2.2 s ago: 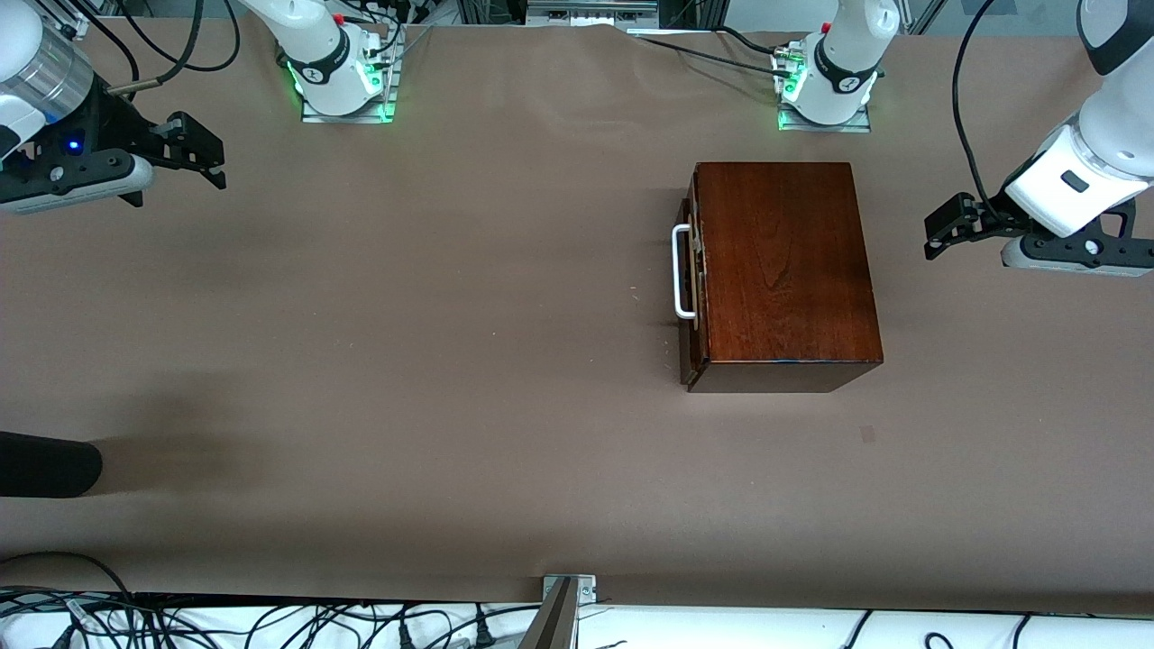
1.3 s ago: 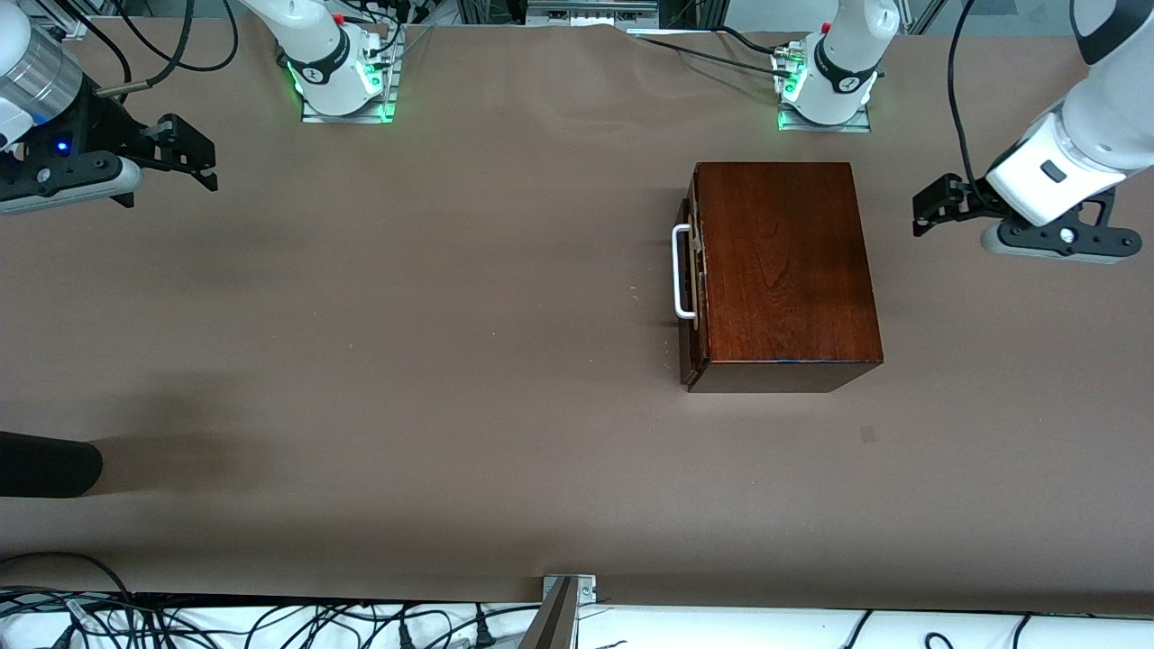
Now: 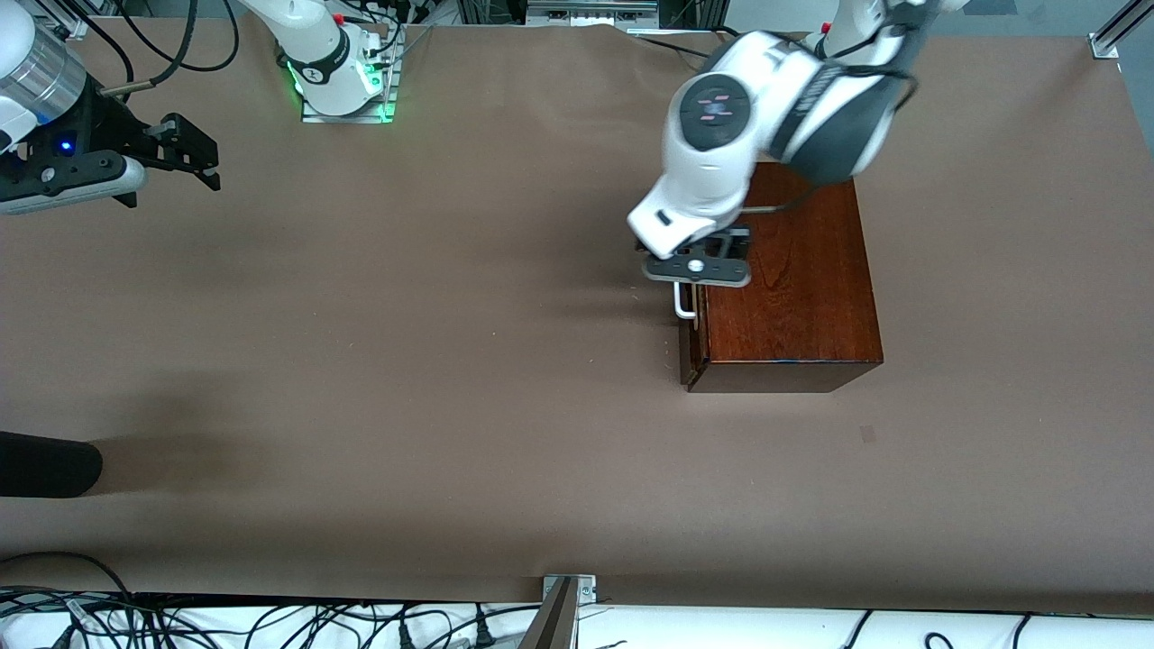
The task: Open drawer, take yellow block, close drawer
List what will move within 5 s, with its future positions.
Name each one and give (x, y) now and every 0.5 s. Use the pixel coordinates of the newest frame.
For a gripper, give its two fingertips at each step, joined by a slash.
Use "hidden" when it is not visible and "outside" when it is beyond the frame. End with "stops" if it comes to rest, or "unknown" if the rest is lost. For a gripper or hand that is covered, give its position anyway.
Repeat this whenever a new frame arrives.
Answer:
robot's left gripper: (663, 251)/(722, 257) (644, 255)/(698, 256) (644, 260)/(696, 260) (646, 259)/(698, 259) (647, 254)/(700, 255) (647, 257)/(697, 257) (644, 258)/(694, 256) (641, 257)/(691, 255) (640, 257)/(688, 254) (640, 260)/(687, 257) (622, 261)/(669, 259)

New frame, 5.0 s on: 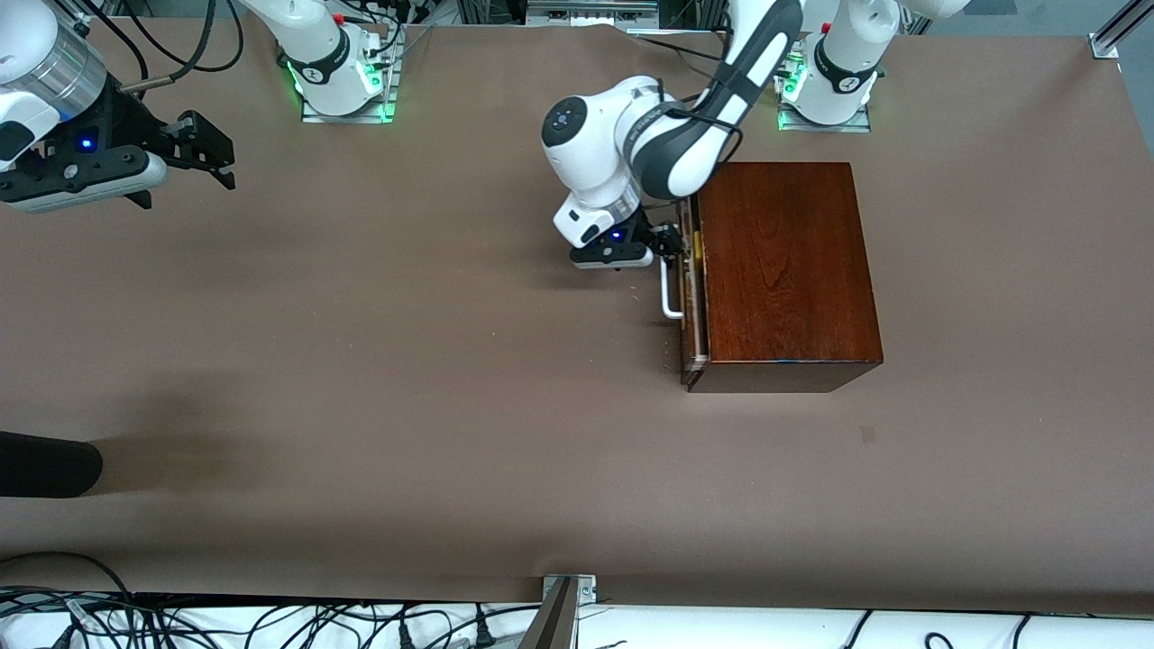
wooden drawer with white handle: (748, 276) (715, 276) (702, 276) stops
yellow block: (707, 249) (676, 251) (662, 251) stops
robot's left gripper: (621, 261)/(668, 259) (585, 260)/(633, 258) (573, 259)/(620, 257) (548, 253)/(597, 252) (588, 249)/(645, 246) (735, 242)/(806, 241) (891, 249)/(965, 252) (940, 244)/(1013, 243) (933, 243)/(1004, 243) stops
robot's right gripper: (151, 201)/(228, 184) (151, 201)/(228, 184) (149, 205)/(227, 188) (147, 206)/(225, 189) (163, 222)/(237, 205) (275, 238)/(337, 206) (477, 180)/(511, 127) (609, 189)/(617, 139) (649, 202)/(647, 156) (660, 236)/(655, 192) (658, 246)/(653, 203)

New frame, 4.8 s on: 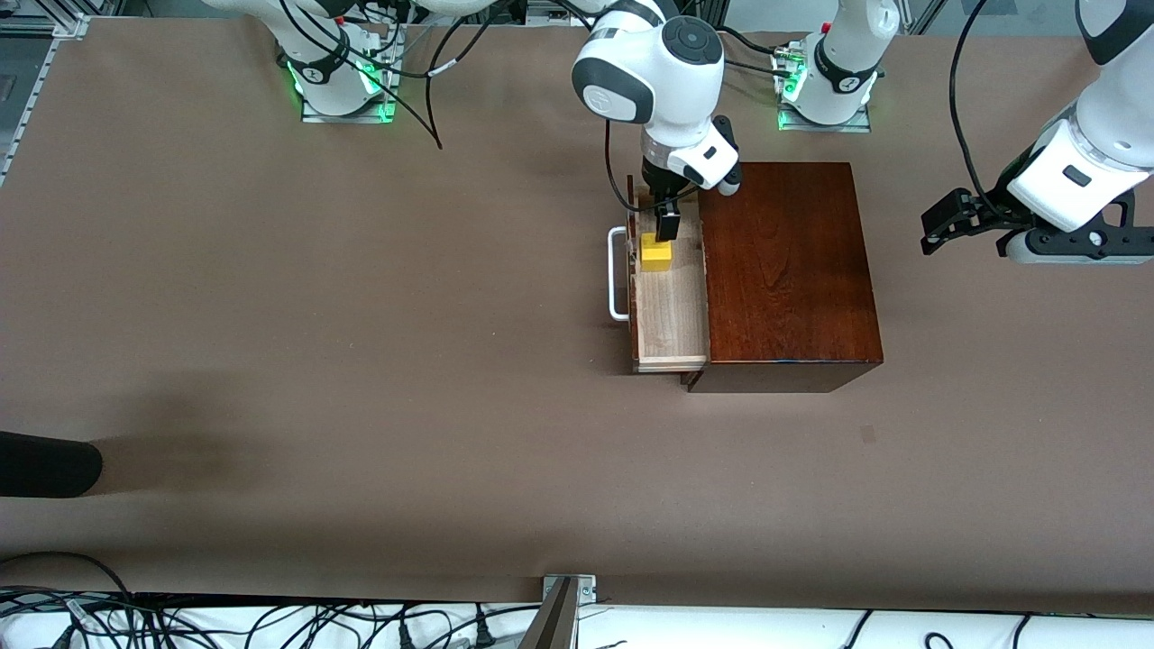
yellow block: (656, 251) (656, 251) (656, 251) (656, 251) (656, 250) (647, 245) (583, 256) (495, 271) (398, 287) (310, 303) (327, 323)
robot's left gripper: (929, 242)/(1001, 243) (930, 242)/(1001, 243) (929, 242)/(1001, 243) (929, 242)/(1001, 243) (929, 242)/(1001, 243) (929, 242)/(1001, 243) (921, 229)/(992, 231) (853, 187)/(907, 226) (687, 175)/(712, 230) (582, 214)/(584, 267) (600, 235)/(596, 284)
robot's right gripper: (660, 240)/(655, 197) (660, 252)/(654, 209) (657, 267)/(652, 225) (657, 274)/(653, 232) (657, 270)/(654, 246) (655, 262)/(654, 236) (597, 266)/(613, 237) (403, 291)/(436, 266) (289, 300)/(323, 289) (295, 305)/(325, 299) (311, 329)/(339, 326)

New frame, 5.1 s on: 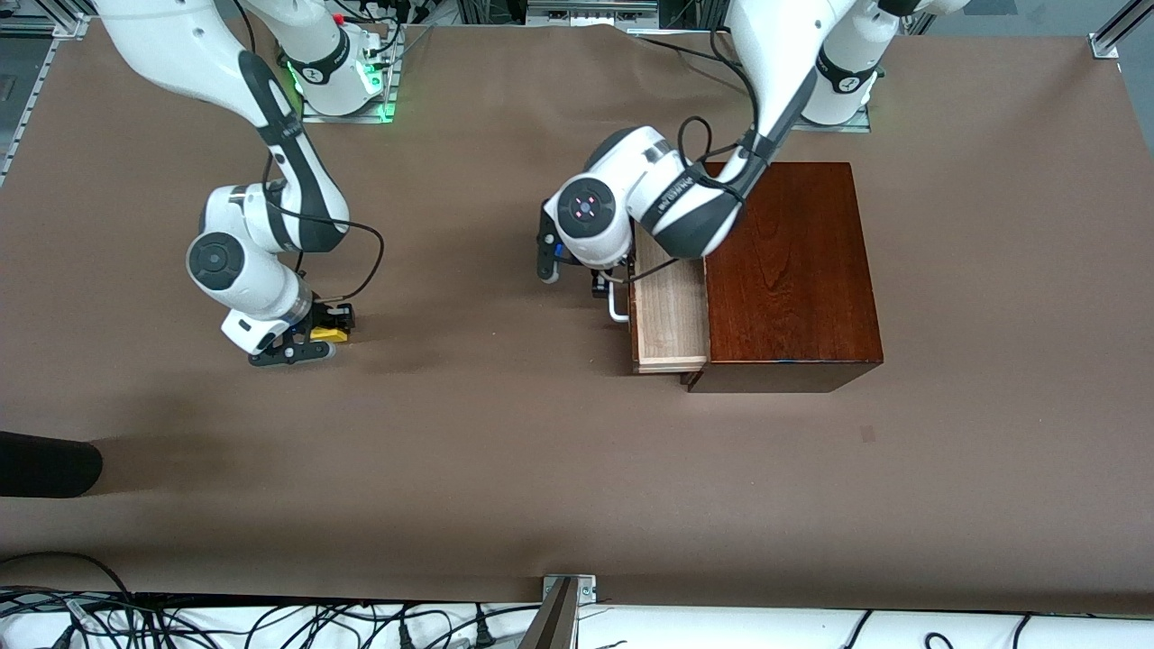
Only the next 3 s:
wooden drawer with white handle: (696, 276) (721, 276) (746, 276) (763, 276) stops
robot's left gripper: (609, 235)/(606, 284) (640, 234)/(638, 285) (676, 238)/(677, 289) (676, 236)/(677, 289) (726, 225)/(735, 287) (865, 250)/(910, 311) (924, 240)/(1001, 256)
robot's right gripper: (314, 332)/(342, 328) (318, 333)/(346, 330) (281, 340)/(333, 333) (206, 301)/(270, 292) (162, 237)/(234, 226) (152, 212)/(225, 201) (116, 214)/(191, 206)

